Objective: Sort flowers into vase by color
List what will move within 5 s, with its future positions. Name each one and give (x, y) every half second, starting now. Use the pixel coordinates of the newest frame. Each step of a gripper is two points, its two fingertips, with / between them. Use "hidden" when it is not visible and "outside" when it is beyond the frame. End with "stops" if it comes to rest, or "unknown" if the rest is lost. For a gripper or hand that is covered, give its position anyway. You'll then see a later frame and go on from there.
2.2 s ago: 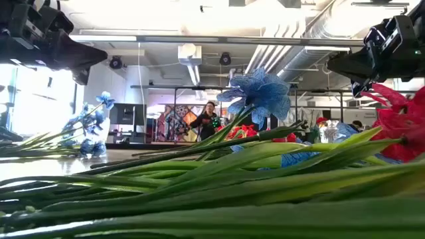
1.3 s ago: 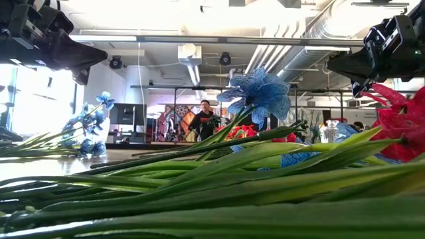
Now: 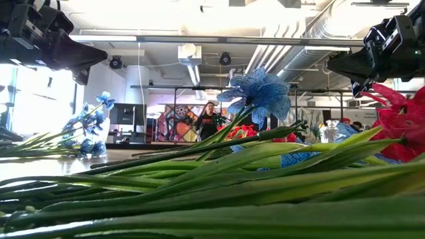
robot's left gripper: (108, 57)/(108, 57) (108, 57)/(108, 57) (108, 57)/(108, 57) (109, 31)/(109, 31) (109, 31)/(109, 31) (115, 34)/(115, 34) (129, 23)/(129, 23) (140, 55)/(142, 51) (150, 85)/(155, 78) (151, 108)/(156, 102) (175, 125)/(179, 122)
robot's right gripper: (327, 69)/(327, 69) (327, 69)/(327, 69) (327, 69)/(327, 69) (322, 83)/(322, 83) (320, 88)/(320, 88) (306, 39)/(306, 39) (270, 36)/(272, 44) (276, 44)/(281, 55) (283, 69)/(293, 78) (271, 64)/(282, 75) (315, 85)/(328, 93)

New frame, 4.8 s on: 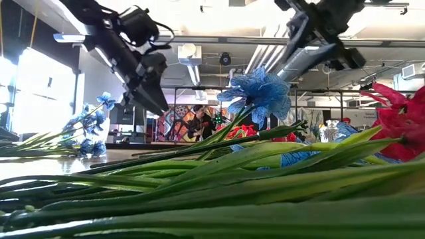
bunch of small red flowers: (230, 137) (230, 137) (230, 137) (230, 120) (231, 62) (206, 32) (200, 20) (218, 20) (228, 23) (229, 24) (231, 25)
robot's left gripper: (163, 116)/(167, 112) (183, 136)/(188, 135) (183, 155)/(187, 154) (184, 137)/(184, 137) (209, 65)/(209, 65) (218, 16)/(218, 16) (221, 14)/(221, 14) (224, 19)/(224, 11) (232, 20)/(233, 9) (234, 27)/(235, 17) (236, 21)/(237, 12)
robot's right gripper: (287, 69)/(299, 80) (329, 89)/(341, 96) (336, 114)/(349, 121) (328, 112)/(340, 120) (252, 45)/(259, 60) outside/(241, 14) outside/(234, 1) (233, 15)/(233, 15) (232, 15)/(232, 15) (236, 5)/(236, 5) (236, 10)/(236, 10)

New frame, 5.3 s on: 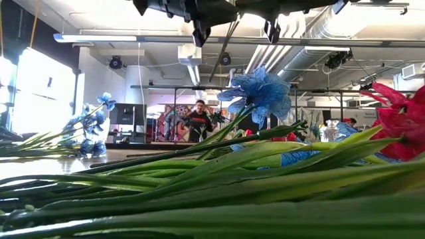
bunch of small red flowers: (232, 25) (239, 17) (201, 18) (147, 21) (109, 29) (104, 46) (99, 64) stops
robot's left gripper: (237, 18)/(238, 13) (239, 21)/(239, 21) (202, 35)/(202, 35) (133, 35)/(133, 35) (106, 51)/(106, 51) (98, 70)/(99, 70) (94, 80)/(103, 79) (89, 69)/(99, 66) (100, 56)/(107, 52) (105, 34)/(110, 29) (139, 6)/outside
robot's right gripper: (236, 10)/(236, 10) (237, 8)/(238, 17) (260, 14)/(264, 29) (252, 30)/(258, 44) (236, 36)/(242, 50) (236, 37)/(242, 51) (235, 35)/(242, 52) (254, 65)/(265, 80) (271, 79)/(284, 93) (320, 90)/(337, 101) (358, 100)/(385, 112)

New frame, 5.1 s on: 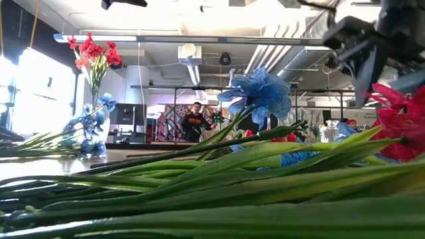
bunch of small red flowers: hidden hidden (352, 136) (296, 85) (257, 22) (246, 11) (240, 13) (194, 13) (138, 19) (110, 28) (103, 33)
robot's left gripper: (149, 7)/(151, 0) (164, 24)/(166, 17) (173, 51)/(174, 43) (202, 45)/(202, 35) (224, 14)/outside outside outside (198, 12)/(198, 11) (132, 45)/(132, 45) (111, 57)/(111, 57) (100, 62)/(100, 62)
robot's right gripper: (365, 113)/(396, 125) (368, 147)/(404, 157) (369, 168)/(376, 170) (298, 98)/(299, 98) (250, 9)/(250, 9) outside outside outside (275, 0)/(283, 8) (279, 4)/(287, 11) (281, 7)/(289, 13)

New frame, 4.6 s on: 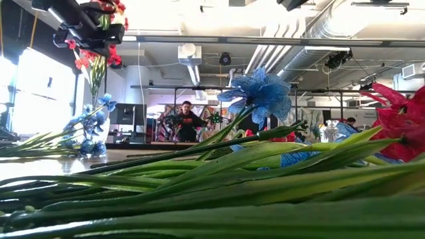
bunch of small red flowers: (108, 29) (102, 35) (99, 35) (104, 52) (103, 52) (106, 54) (110, 56) stops
robot's left gripper: (110, 57)/(110, 57) (98, 64)/(98, 64) (94, 67)/(99, 68) (97, 68)/(109, 67) (91, 54)/(104, 52) (94, 15)/(105, 8) (103, 7)/(112, 3) outside outside outside outside
robot's right gripper: (279, 5)/(287, 11) (281, 7)/(289, 13) (283, 10)/(292, 16) (315, 81)/(333, 87) (350, 97)/(379, 104) outside outside outside outside outside outside

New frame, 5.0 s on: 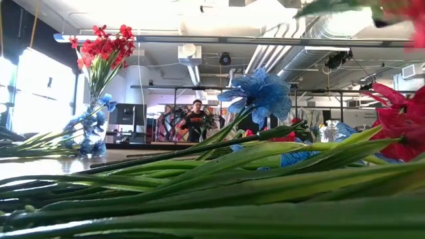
red flower with long dark stem: (372, 12) hidden (203, 9) (198, 7) (196, 18) (199, 18) (203, 13) (200, 11) (165, 20) (121, 16) (92, 20)
robot's left gripper: outside outside outside outside outside outside outside outside (169, 7)/(169, 7) (127, 2)/(127, 2) (90, 19)/(90, 19)
robot's right gripper: outside outside outside outside outside outside outside outside outside outside/(261, 4) outside/(264, 14)

